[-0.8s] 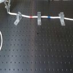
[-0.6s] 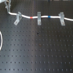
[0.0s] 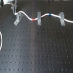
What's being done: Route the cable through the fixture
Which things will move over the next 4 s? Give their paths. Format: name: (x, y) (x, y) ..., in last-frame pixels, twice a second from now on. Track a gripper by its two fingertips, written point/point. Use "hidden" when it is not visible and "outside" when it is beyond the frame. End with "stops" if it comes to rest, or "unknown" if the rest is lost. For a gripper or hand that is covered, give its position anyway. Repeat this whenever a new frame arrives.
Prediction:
white cable: (27, 16) (26, 16) (26, 16) (25, 17) (25, 18) (24, 19) (24, 20) (23, 21) (23, 20)
robot gripper: (14, 14)/(16, 14) (13, 7)/(15, 6) (13, 6)/(14, 5) (12, 4)/(14, 4) (13, 6)/(15, 5) (14, 8)/(16, 7) (16, 10)/(17, 9) (18, 10)/(19, 9) (17, 9)/(18, 8)

